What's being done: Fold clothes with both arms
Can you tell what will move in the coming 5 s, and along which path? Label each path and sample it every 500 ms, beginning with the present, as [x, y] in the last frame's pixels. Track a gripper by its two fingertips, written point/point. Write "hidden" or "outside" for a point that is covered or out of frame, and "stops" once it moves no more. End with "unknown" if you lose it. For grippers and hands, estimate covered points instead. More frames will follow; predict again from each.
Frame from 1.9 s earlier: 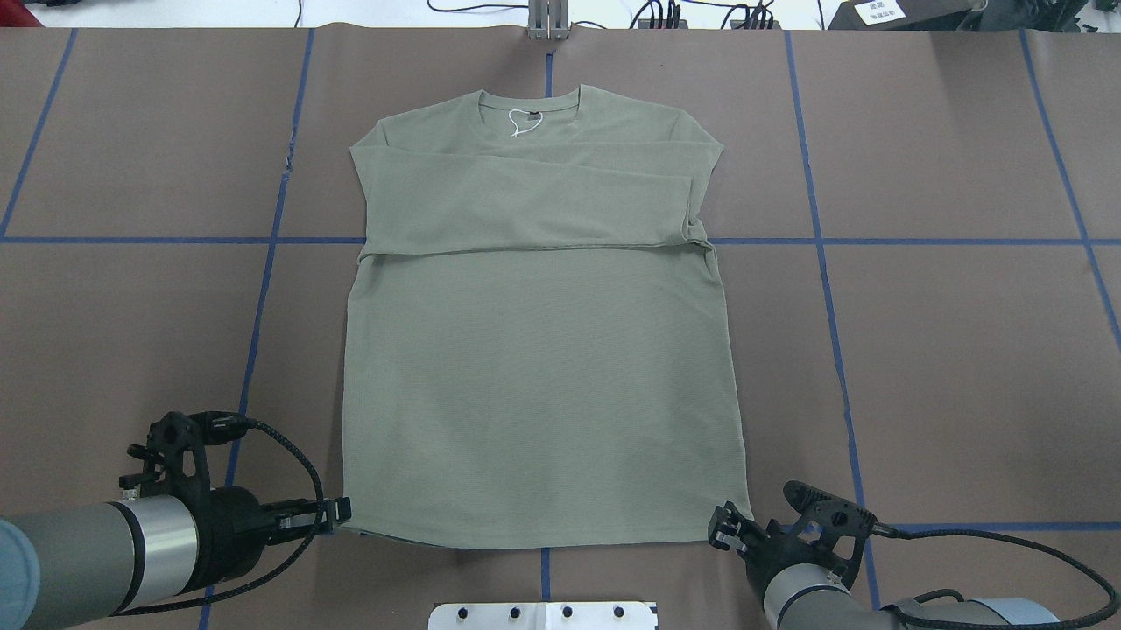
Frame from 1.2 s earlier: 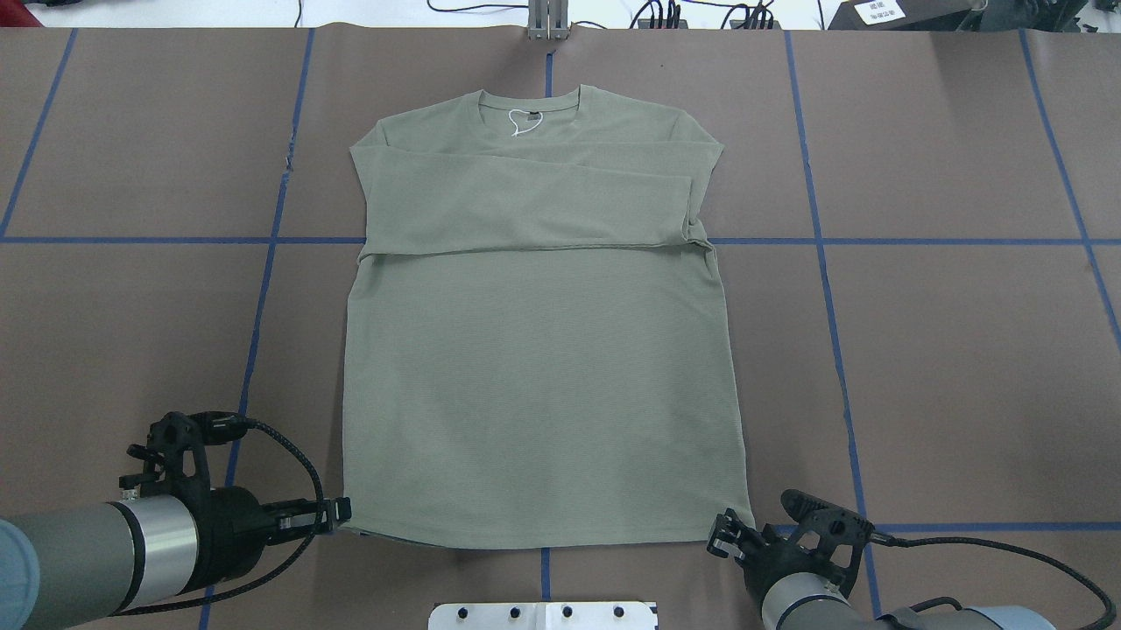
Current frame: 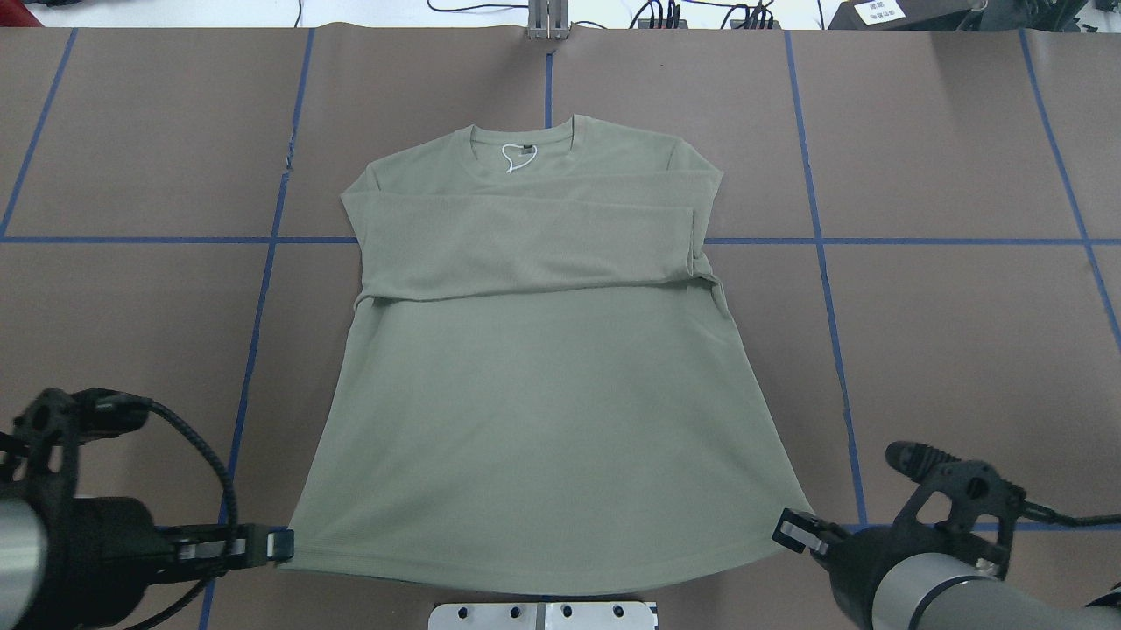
olive green shirt: [545, 371] [540, 390] [533, 329] [528, 292] stops
robot's left gripper: [292, 539]/[294, 539] [278, 506]/[280, 506] [324, 285]/[326, 285] [332, 184]/[334, 184] [347, 171]/[349, 171] [344, 178]/[345, 178] [340, 179]/[344, 180] [312, 189]/[356, 198] [295, 303]/[353, 312] [317, 372]/[371, 378] [333, 383]/[366, 386]
robot's right gripper: [801, 524]/[803, 525] [822, 478]/[825, 479] [754, 333]/[757, 334] [684, 218]/[686, 219] [669, 172]/[671, 172] [687, 155]/[689, 156] [702, 163]/[704, 164] [686, 167]/[729, 174] [687, 170]/[753, 176] stops

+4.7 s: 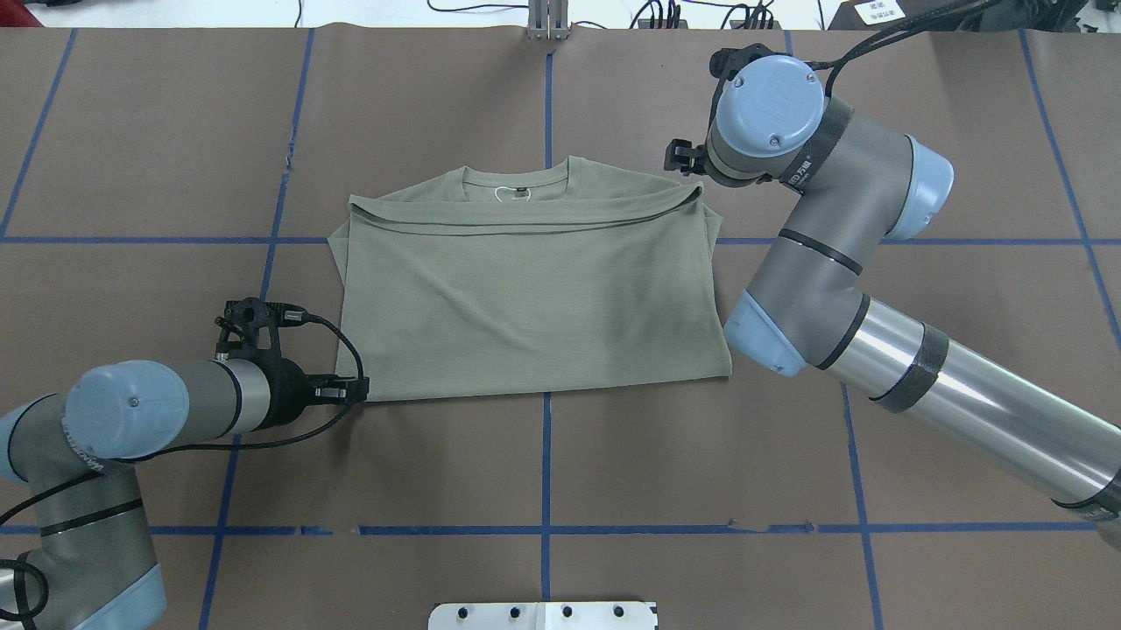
olive green shirt: [527, 285] [526, 284] [524, 282] [482, 273] [425, 240] [397, 221] [385, 214] stops
robot's left gripper: [327, 380]/[369, 384] [343, 384]/[358, 385] [334, 371]/[336, 371] [245, 245]/[247, 245] [243, 110]/[244, 111] [229, 62]/[236, 65] [208, 62]/[261, 86] [221, 99]/[278, 114] [230, 114]/[286, 128] stops
robot's right gripper: [688, 170]/[753, 177] [688, 171]/[754, 177] [688, 172]/[754, 178] [685, 172]/[751, 179] [677, 175]/[743, 182] [662, 184]/[728, 193] [586, 184]/[650, 201] [512, 197]/[570, 214] [510, 231]/[548, 242] [513, 250]/[544, 259] [516, 254]/[536, 259]

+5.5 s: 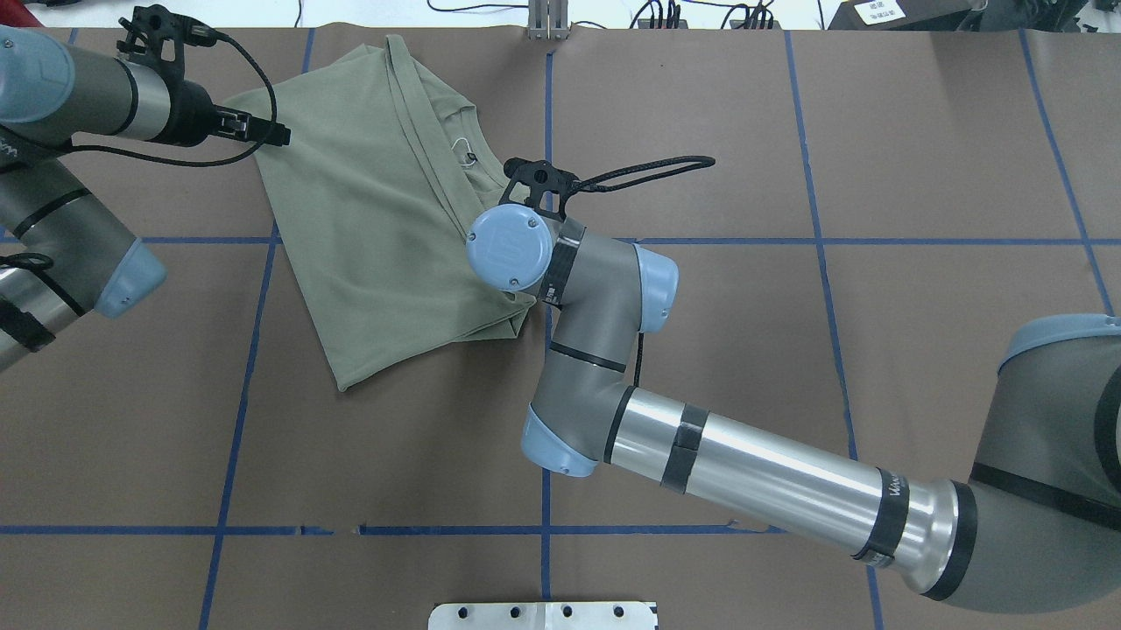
olive green shirt: [385, 214] [444, 254] [496, 305] [512, 322] stops
robot's left gripper: [233, 123]/[289, 137] [236, 126]/[291, 141] [236, 127]/[292, 142] [239, 130]/[294, 145] [241, 130]/[296, 144] [242, 129]/[297, 144] [241, 131]/[296, 145] [244, 135]/[298, 150] stops
robot's right gripper: [531, 252]/[533, 252] [593, 303]/[594, 303] [632, 398]/[633, 398] [634, 429]/[636, 430] [602, 397]/[656, 403] [554, 375]/[620, 370] [562, 397]/[611, 381] [582, 439]/[619, 423] [598, 464]/[629, 449] [612, 454]/[613, 453] [636, 448]/[636, 448]

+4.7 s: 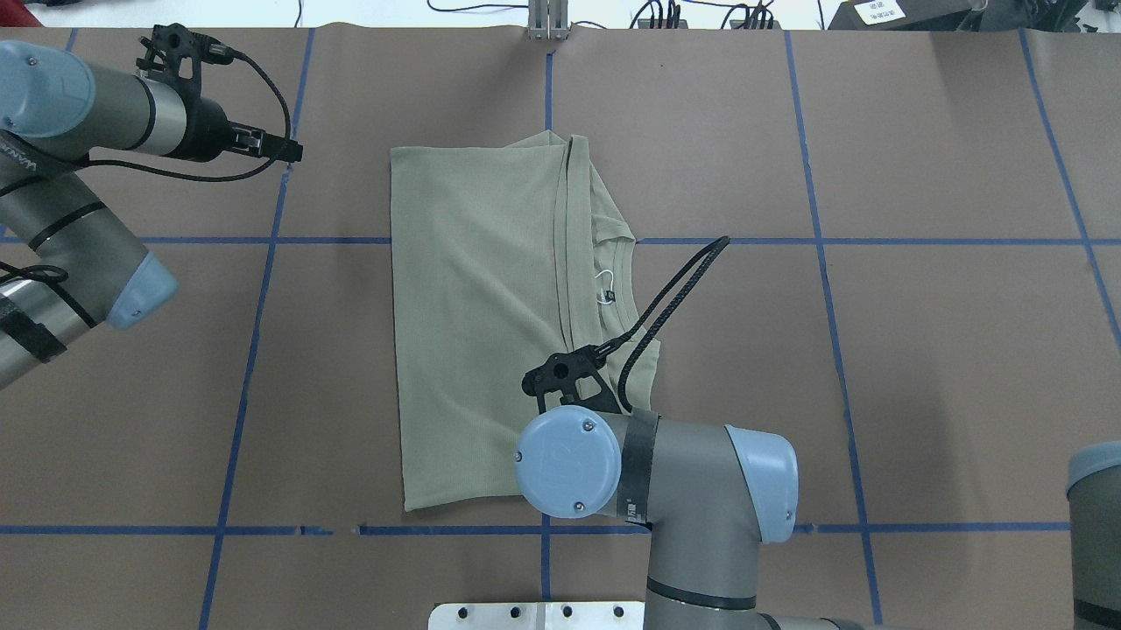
robot's left gripper: [247, 139]/[301, 153] [248, 141]/[302, 155] [248, 141]/[302, 156] [249, 142]/[303, 157] [249, 143]/[303, 158] [251, 145]/[305, 160] [252, 146]/[306, 162] [252, 146]/[306, 162] [259, 144]/[313, 158] [279, 181]/[336, 186] [314, 344]/[378, 329]
robot's right gripper: [617, 448]/[617, 448] [653, 460]/[653, 460] [637, 466]/[669, 463] [593, 434]/[662, 426] [586, 442]/[629, 434] [610, 434]/[611, 434] [638, 429]/[638, 429] [658, 451]/[665, 450] [612, 387]/[666, 387] [609, 338]/[678, 347] [661, 339]/[727, 363]

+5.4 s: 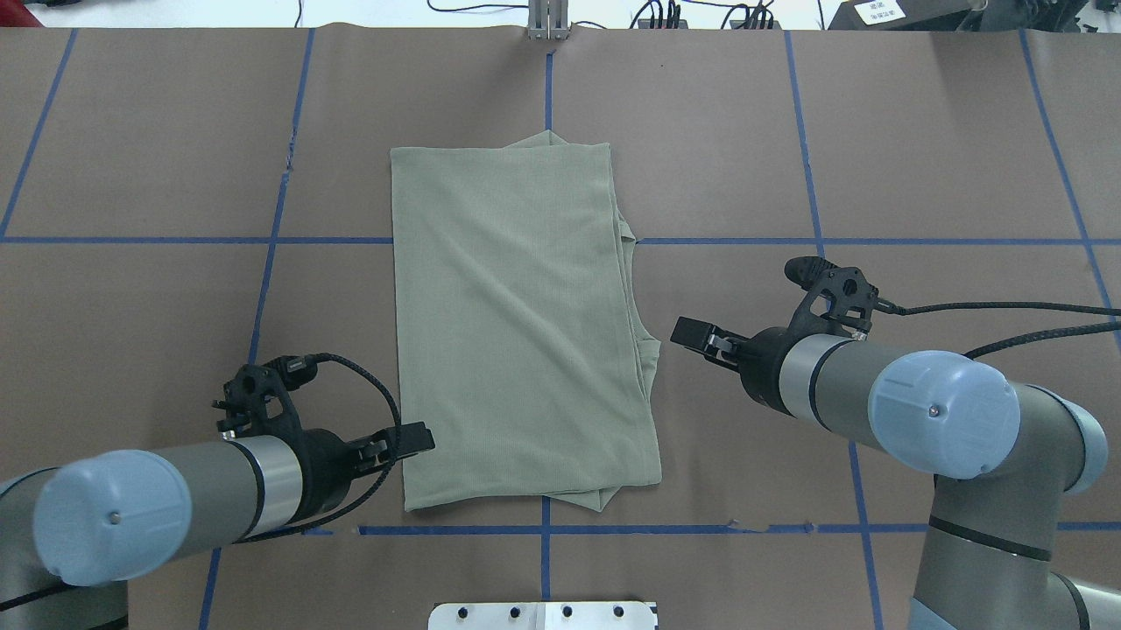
robot's left gripper: [366, 458]/[428, 435] [385, 482]/[439, 461] [400, 485]/[449, 466] [400, 488]/[449, 469] [403, 503]/[452, 485] [408, 507]/[454, 490] [431, 498]/[434, 496] [441, 489]/[444, 487] stops
robot's right gripper: [677, 335]/[739, 363] [680, 333]/[742, 360] [681, 331]/[743, 359] [682, 332]/[743, 359] [682, 332]/[743, 360] [681, 333]/[742, 361] [678, 339]/[737, 368] [668, 370]/[722, 405] [616, 400]/[669, 437] [605, 433]/[658, 469] [604, 440]/[653, 474]

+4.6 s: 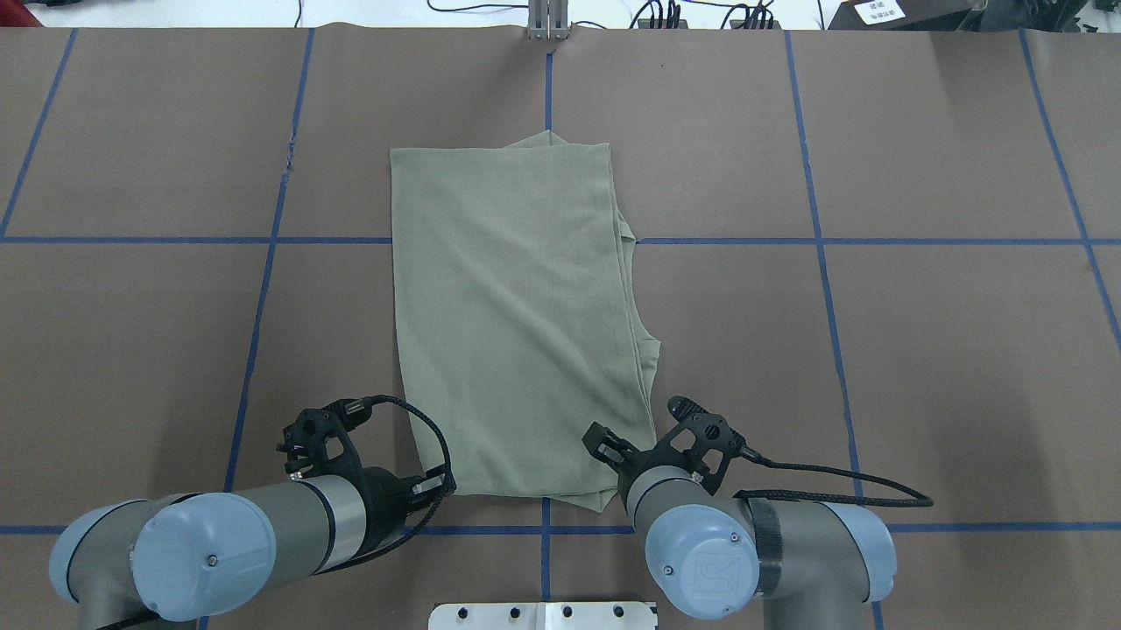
olive green shirt: [522, 322] [522, 322] [522, 324] [520, 352] [518, 380] [514, 380] [508, 358] [507, 348] [506, 342] [505, 336] [505, 331]
robot's left gripper: [446, 485]/[449, 484] [444, 487]/[447, 485] [444, 488]/[447, 487] [448, 487]/[451, 486] [431, 506]/[435, 504] [399, 502]/[403, 500] [418, 394]/[422, 393] [410, 319]/[414, 318] [409, 278]/[412, 278] [404, 276]/[407, 275] [402, 272]/[405, 271]
robot's right gripper: [604, 435]/[658, 472] [604, 440]/[652, 473] [616, 445]/[631, 457] [609, 429]/[613, 433] [629, 437]/[633, 441] [631, 459]/[636, 463] [598, 362]/[603, 366] [576, 297]/[580, 300] [561, 261]/[565, 264] [571, 249]/[575, 252] [581, 245]/[585, 248]

